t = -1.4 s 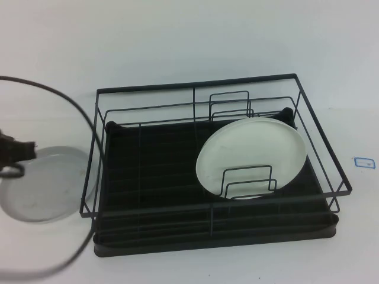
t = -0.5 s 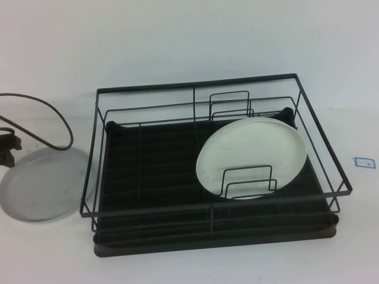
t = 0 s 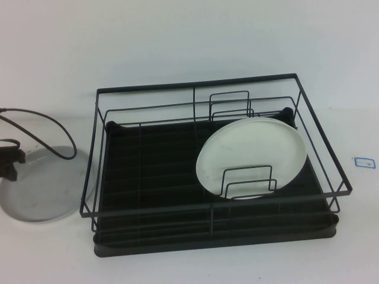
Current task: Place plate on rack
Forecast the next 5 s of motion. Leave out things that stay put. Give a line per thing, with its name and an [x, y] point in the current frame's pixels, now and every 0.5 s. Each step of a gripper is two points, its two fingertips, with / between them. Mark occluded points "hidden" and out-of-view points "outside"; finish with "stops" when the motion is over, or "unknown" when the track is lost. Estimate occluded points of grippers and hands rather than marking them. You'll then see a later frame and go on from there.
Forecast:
gray plate: [48, 184] [53, 129] [59, 73] [155, 61] [294, 84] [330, 98] [344, 84] [335, 93] [296, 124] [266, 118] [255, 132]
robot's left gripper: outside/[10, 165] [3, 174]/[5, 174] outside [89, 29]/[90, 29] [228, 21]/[228, 22] [248, 28]/[249, 28] outside outside outside outside outside
robot's right gripper: outside outside outside outside outside [363, 116]/[371, 118] outside [364, 88]/[371, 76] [323, 103]/[326, 88] [283, 98]/[283, 86] [261, 127]/[260, 117]

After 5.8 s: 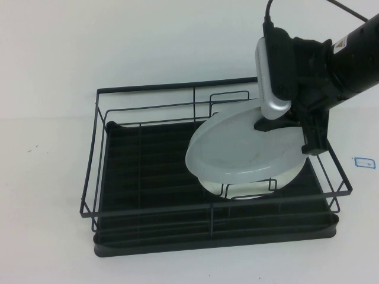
gray plate: [250, 141] [250, 144] [252, 151] [253, 162] [250, 168] stops
robot's right gripper: [260, 126]/[259, 115] [259, 121]/[258, 110] [257, 138]/[256, 128] [260, 148]/[260, 137] [259, 156]/[263, 130] [273, 135]/[278, 111] [343, 64]/[344, 62] outside outside outside outside

